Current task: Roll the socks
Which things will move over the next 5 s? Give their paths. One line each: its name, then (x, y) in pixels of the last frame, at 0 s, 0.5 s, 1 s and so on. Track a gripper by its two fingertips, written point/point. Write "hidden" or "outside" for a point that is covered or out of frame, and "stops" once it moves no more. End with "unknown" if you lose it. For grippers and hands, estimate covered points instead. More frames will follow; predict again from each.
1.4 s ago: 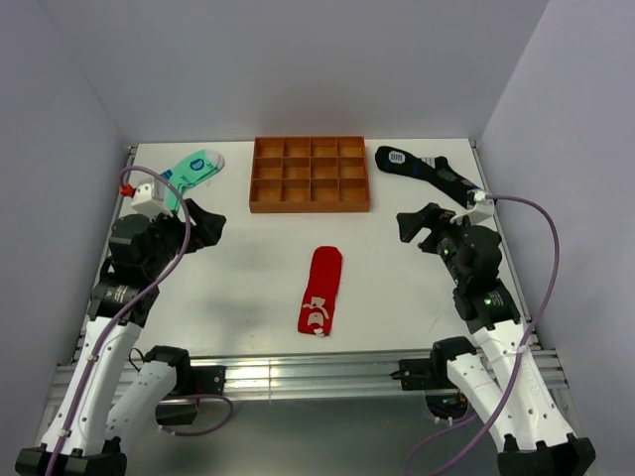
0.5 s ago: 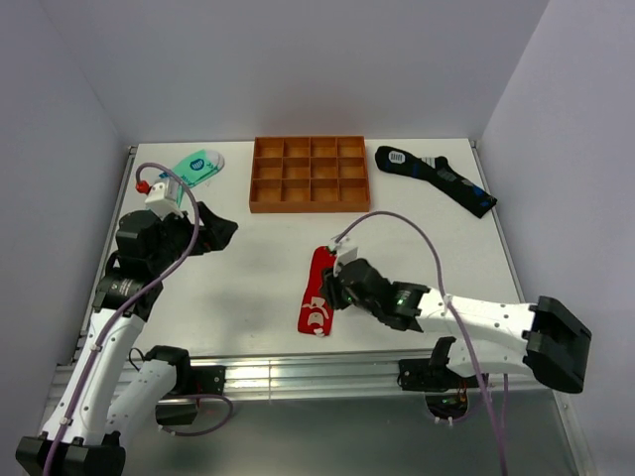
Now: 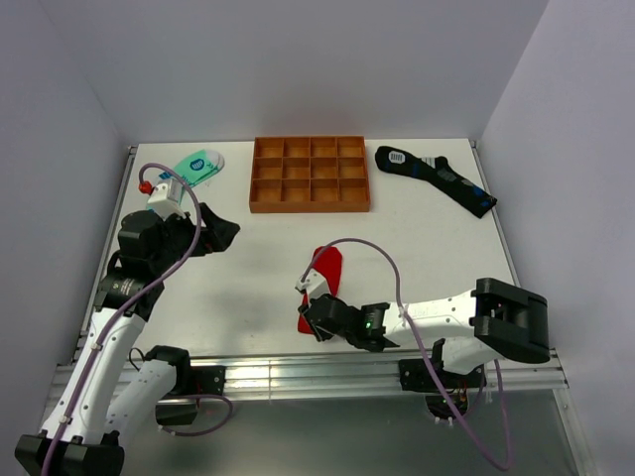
robot's left gripper: (209, 229)/(237, 226) (211, 230)/(239, 227) (212, 230)/(240, 227) (213, 231)/(241, 228) (214, 231)/(242, 228) (214, 231)/(242, 228) (217, 234)/(243, 228) (239, 260)/(257, 252) (260, 287)/(272, 285) (277, 291)/(288, 291) (282, 303)/(294, 305)
robot's right gripper: (307, 323)/(316, 315) (307, 330)/(316, 320) (308, 331)/(316, 323) (307, 333)/(314, 325) (304, 332)/(311, 324) (299, 335)/(307, 326) (297, 323)/(302, 318) (304, 316)/(308, 313) (304, 310)/(308, 309) (309, 311)/(311, 311) (310, 310)/(313, 311)

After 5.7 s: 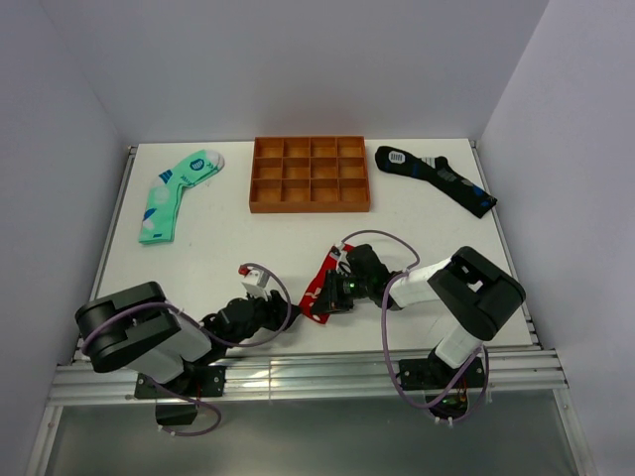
robot's left gripper: (291, 304)/(301, 307) (294, 304)/(304, 307) (295, 302)/(307, 306) (298, 301)/(310, 305) (299, 301)/(309, 304) (299, 301)/(306, 304) (302, 298)/(310, 300) (308, 298)/(308, 298) stops
robot's right gripper: (311, 310)/(313, 311) (311, 311)/(314, 311) (312, 311)/(314, 311) (313, 311)/(315, 312) (314, 311)/(316, 312) (314, 311)/(316, 312) (314, 311)/(316, 312) (315, 311)/(317, 312) (316, 302)/(324, 303) (324, 293)/(333, 292) (314, 307)/(326, 300)

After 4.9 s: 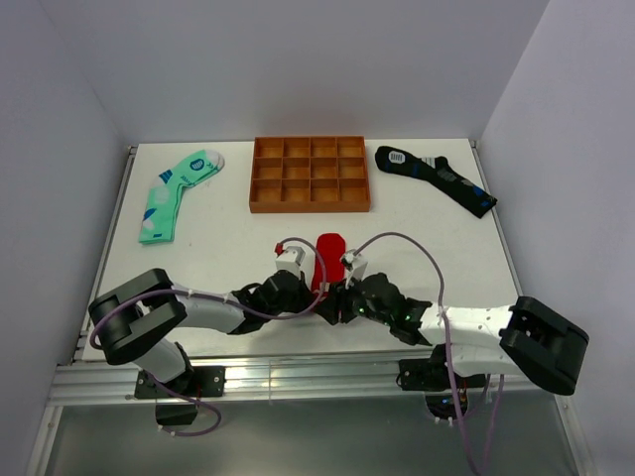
red sock with white figure: (328, 274) (326, 276) (322, 280) (320, 281) (321, 283) (320, 284) (318, 283) (310, 283) (304, 283) stops
robot's left gripper: (312, 296)/(312, 296) (307, 295)/(307, 295) (299, 296)/(299, 296) (297, 297)/(297, 297) (297, 300)/(297, 300) (297, 301)/(297, 301) (297, 302)/(297, 302) (290, 305)/(290, 305) (285, 305)/(285, 305) (282, 304)/(283, 304) (273, 299)/(281, 298)
robot's right gripper: (314, 306)/(326, 300) (321, 298)/(335, 290) (315, 315)/(328, 304) (306, 323)/(320, 309) (304, 324)/(318, 312) (312, 319)/(318, 314) (314, 316)/(318, 313) (309, 318)/(312, 317) stops

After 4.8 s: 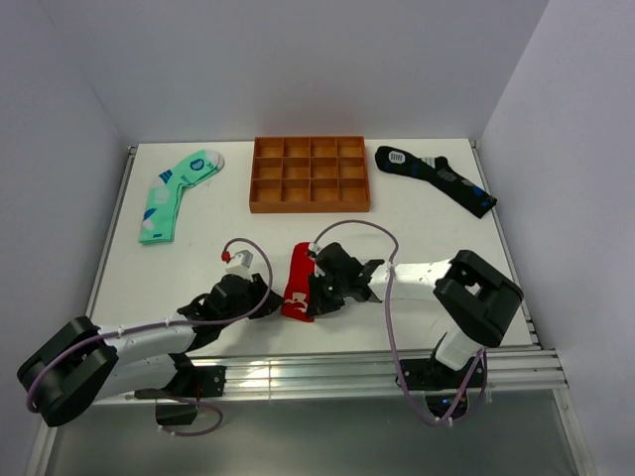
robot's left gripper: (276, 300)/(282, 298) (276, 297)/(285, 296) (283, 297)/(292, 297) (279, 302)/(288, 301) (278, 309)/(289, 309) (277, 310)/(289, 309) (281, 308)/(290, 307) (285, 307)/(291, 306) (291, 306)/(292, 306) (287, 309)/(289, 309) (287, 312)/(289, 312)
robot's right gripper: (309, 316)/(309, 316) (309, 316)/(310, 316) (309, 316)/(310, 316) (309, 316)/(310, 316) (310, 316)/(310, 316) (310, 316)/(310, 316) (310, 316)/(310, 316) (309, 316)/(310, 316) (311, 315)/(314, 315) (321, 307)/(330, 306) (302, 307)/(309, 303)

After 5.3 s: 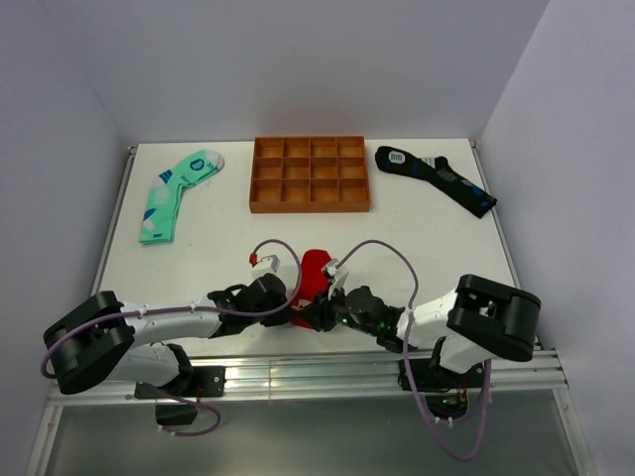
red sock with white figure: (311, 288) (312, 290) (313, 291) (312, 291) (310, 292) (309, 292) (305, 291) (302, 290) (295, 290) stops
robot's left gripper: (291, 315)/(293, 314) (291, 315)/(292, 315) (290, 316)/(291, 315) (290, 316)/(291, 315) (288, 316)/(289, 316) (287, 317)/(288, 316) (283, 316)/(285, 316) (281, 316)/(282, 316) (279, 319)/(280, 319) (273, 318)/(276, 317) (268, 314)/(275, 311)
robot's right gripper: (297, 312)/(303, 307) (292, 318)/(297, 313) (296, 323)/(301, 318) (297, 326)/(302, 321) (295, 329)/(301, 324) (291, 331)/(300, 324) (286, 329)/(296, 323) (286, 327)/(294, 322) (289, 326)/(291, 325) (284, 326)/(285, 325) (284, 327)/(285, 326)

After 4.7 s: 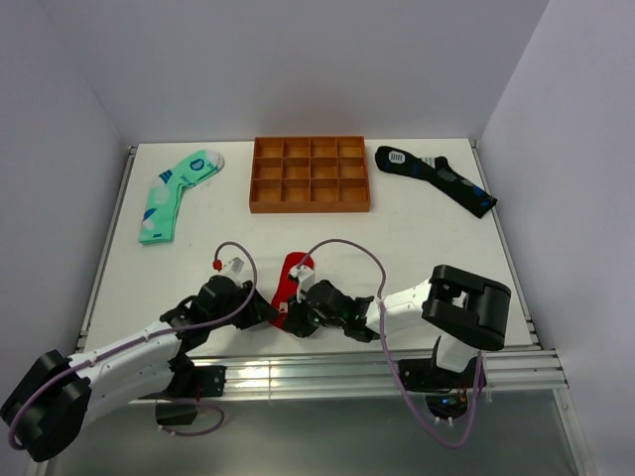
red sock with white figure: (292, 292) (291, 292) (291, 293) (291, 294) (291, 294) (292, 295) (292, 295) (292, 295) (285, 293) (274, 292) (272, 292)
robot's right gripper: (282, 326)/(284, 325) (287, 328)/(288, 327) (287, 328)/(288, 327) (287, 328)/(288, 328) (290, 328)/(291, 327) (290, 329)/(291, 328) (289, 329)/(290, 328) (288, 329)/(290, 329) (289, 323)/(295, 321) (288, 316)/(292, 315) (287, 315)/(291, 314)

